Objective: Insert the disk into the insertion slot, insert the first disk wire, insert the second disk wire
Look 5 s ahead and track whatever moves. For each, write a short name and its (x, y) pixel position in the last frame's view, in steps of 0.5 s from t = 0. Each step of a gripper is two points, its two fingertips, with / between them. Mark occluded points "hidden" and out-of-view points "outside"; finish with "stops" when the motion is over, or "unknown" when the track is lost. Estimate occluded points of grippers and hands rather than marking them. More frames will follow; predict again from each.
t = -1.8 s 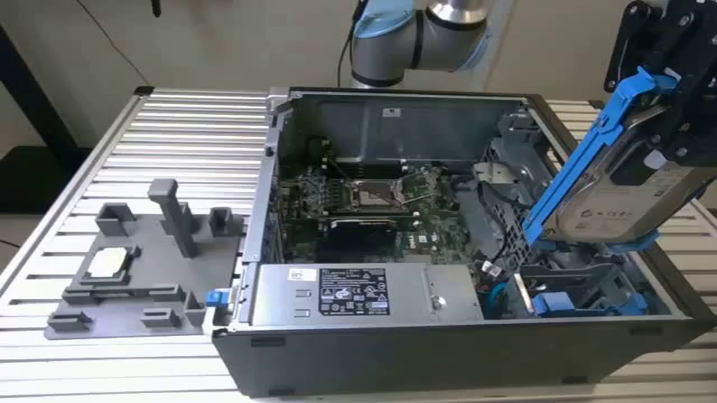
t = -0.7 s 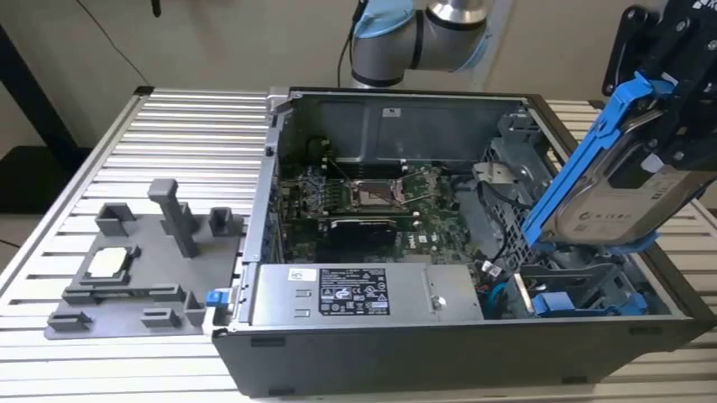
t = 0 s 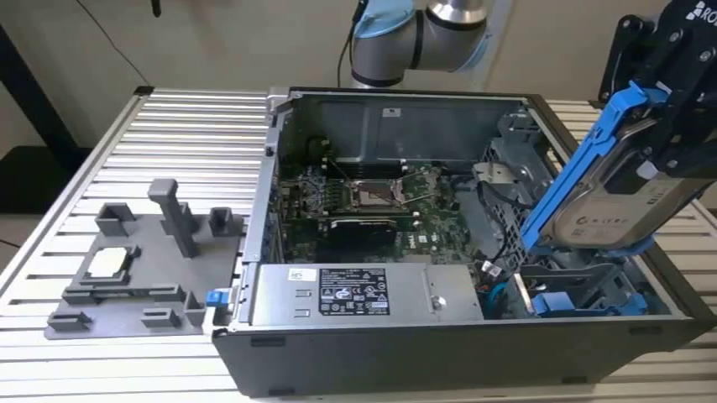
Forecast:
hard disk in blue caddy: (631, 181) (629, 187) (629, 193) (628, 198) (626, 203) (623, 208) (622, 214) (623, 220) (623, 226) (621, 232) (617, 237)
gripper: (600, 172)/(617, 193) (599, 179)/(615, 200) (599, 183)/(615, 204) (599, 187)/(615, 208) (597, 192)/(613, 213) (595, 197)/(611, 218) (596, 202)/(611, 223) (598, 207)/(613, 228) (599, 213)/(614, 234) (596, 220)/(611, 241) (593, 225)/(608, 246)

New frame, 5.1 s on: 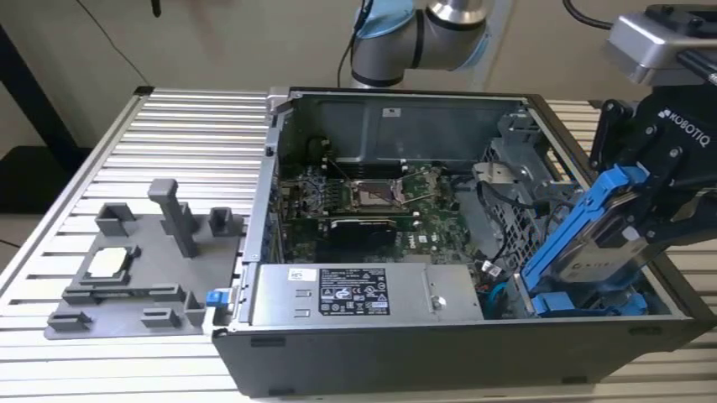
hard disk in blue caddy: (616, 238) (611, 244) (605, 249) (597, 252) (590, 256) (585, 261) (580, 267) (574, 275) (568, 283) (562, 291) (556, 299)
gripper: (592, 226)/(607, 247) (588, 232)/(603, 253) (583, 237)/(597, 257) (576, 239)/(590, 259) (572, 244)/(585, 264) (568, 249)/(580, 269) (564, 254)/(576, 274) (563, 255)/(575, 274) (563, 254)/(576, 275) (569, 242)/(586, 268) (574, 234)/(592, 261)

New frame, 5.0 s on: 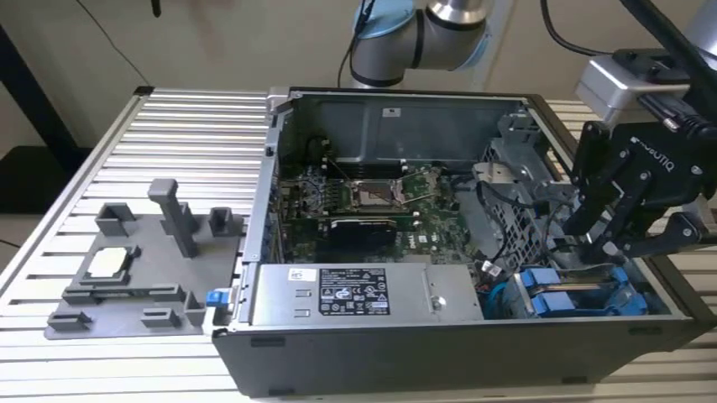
gripper: (574, 234)/(592, 261) (576, 234)/(594, 260) (578, 234)/(596, 260) (581, 234)/(600, 260) (590, 233)/(610, 260) (598, 233)/(618, 260) (604, 233)/(625, 259) (612, 231)/(633, 257) (617, 226)/(638, 251) (620, 221)/(640, 246) (621, 220)/(641, 244)

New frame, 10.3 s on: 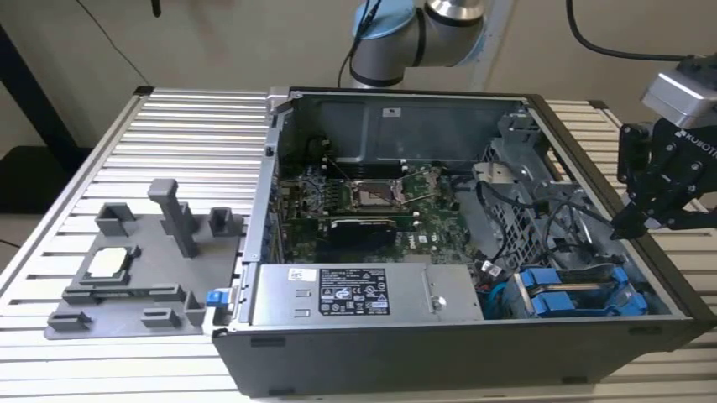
gripper: (624, 228)/(631, 235) (620, 228)/(626, 235) (607, 229)/(613, 236) (604, 232)/(611, 239) (603, 234)/(610, 241) (603, 235)/(609, 243) (603, 237)/(608, 244) (604, 241)/(610, 248) (605, 248)/(611, 255) stops

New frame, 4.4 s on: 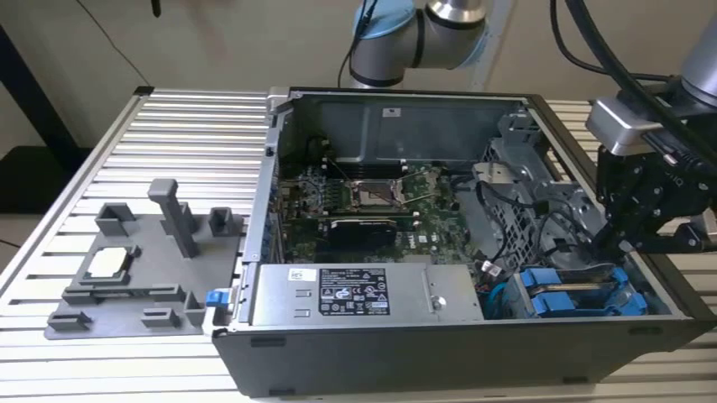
gripper: (606, 249)/(611, 256) (605, 249)/(611, 256) (604, 251)/(609, 258) (602, 254)/(607, 262) (602, 258)/(607, 265) (601, 261)/(607, 268) (600, 262)/(606, 269) (599, 263)/(605, 270) (598, 265)/(603, 272) stops

